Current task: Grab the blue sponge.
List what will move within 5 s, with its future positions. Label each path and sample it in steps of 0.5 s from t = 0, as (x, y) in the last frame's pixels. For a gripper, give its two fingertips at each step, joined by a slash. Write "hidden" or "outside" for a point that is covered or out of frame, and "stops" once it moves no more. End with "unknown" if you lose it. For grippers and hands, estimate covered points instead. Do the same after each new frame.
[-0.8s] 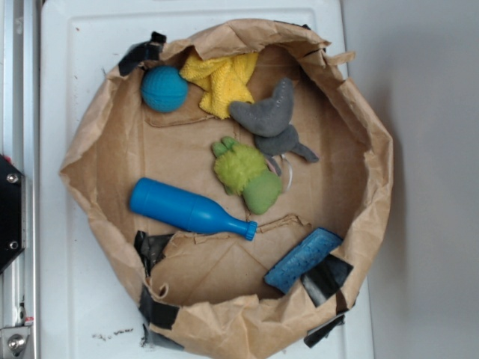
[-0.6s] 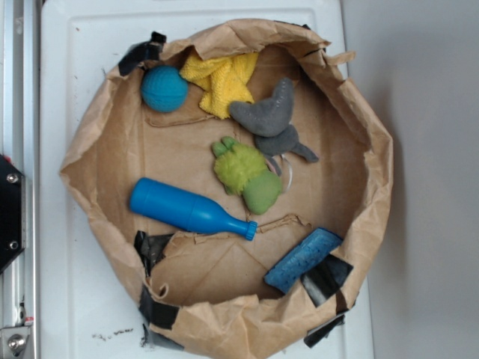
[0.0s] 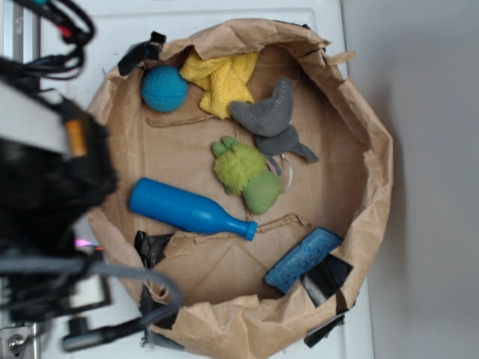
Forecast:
black robot gripper: (49, 198)/(52, 251) (212, 188)/(220, 240) (241, 194)/(251, 242) (261, 201)/(272, 248) (275, 210)/(286, 255) (285, 225)/(294, 269) (286, 235)/(294, 279) (277, 221)/(285, 267) (276, 209)/(288, 253) (277, 214)/(289, 256) (272, 225)/(286, 269)

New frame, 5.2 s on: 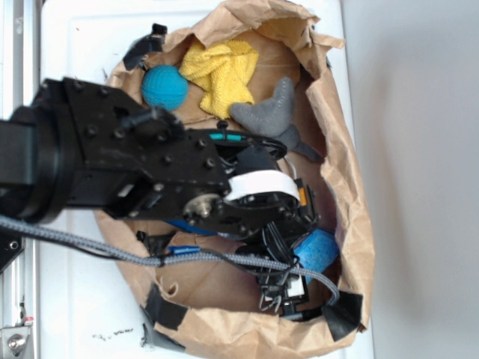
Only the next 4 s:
blue sponge: (304, 261) (304, 261) (304, 263) (304, 264) (304, 265) (302, 265) (283, 260) (278, 231) (274, 203)
black robot gripper: (269, 230)/(284, 274) (273, 232)/(290, 276) (281, 234)/(296, 279) (290, 243)/(304, 282) (296, 251)/(307, 280) (294, 251)/(305, 280) (279, 245)/(288, 274) (277, 216)/(286, 245) (275, 187)/(283, 217)

